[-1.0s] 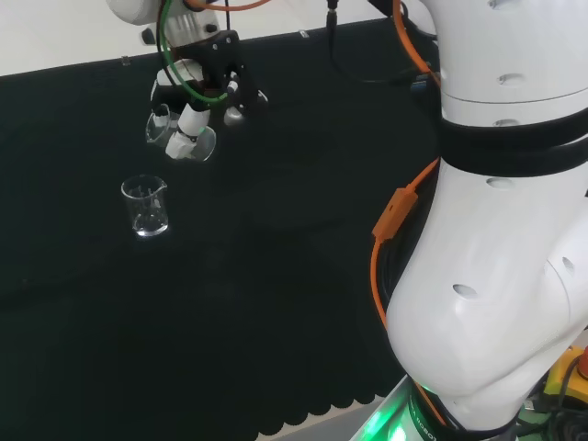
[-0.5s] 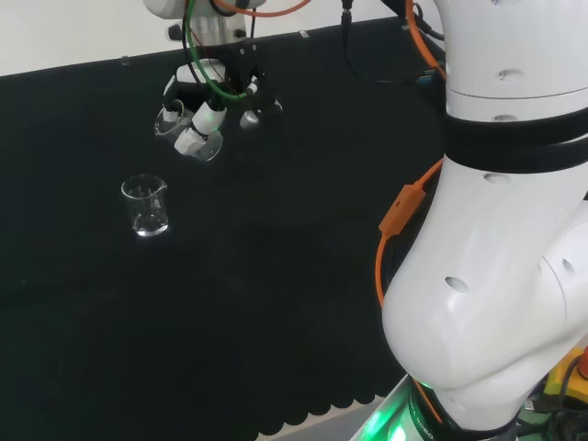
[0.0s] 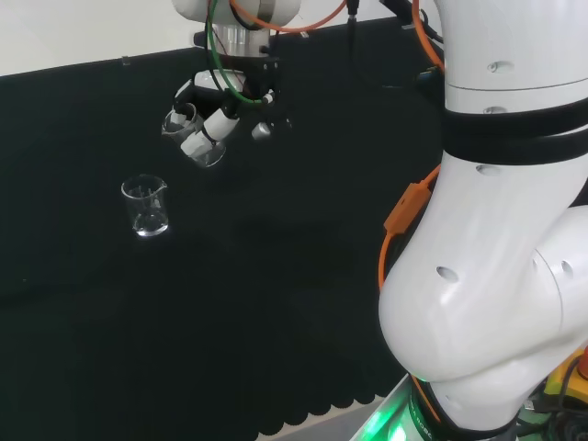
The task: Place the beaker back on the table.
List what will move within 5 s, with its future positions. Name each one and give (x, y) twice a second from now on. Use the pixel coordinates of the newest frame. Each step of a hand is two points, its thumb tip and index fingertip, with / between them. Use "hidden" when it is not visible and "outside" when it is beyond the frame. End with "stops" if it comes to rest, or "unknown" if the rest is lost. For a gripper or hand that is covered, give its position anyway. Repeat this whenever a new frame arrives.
clear glass beaker: (194, 136) (197, 140) (196, 148) (195, 157) (195, 163) (195, 168) (195, 173) (198, 177) (200, 176) (203, 176) (205, 177)
black and white robot hand: (178, 120)/(187, 150) (184, 122)/(190, 152) (185, 131)/(190, 161) (185, 140)/(189, 169) (186, 145)/(189, 175) (186, 150)/(188, 179) (187, 155)/(187, 184) (189, 159)/(189, 188) (193, 157)/(192, 187) (199, 153)/(198, 184) (203, 144)/(200, 175)

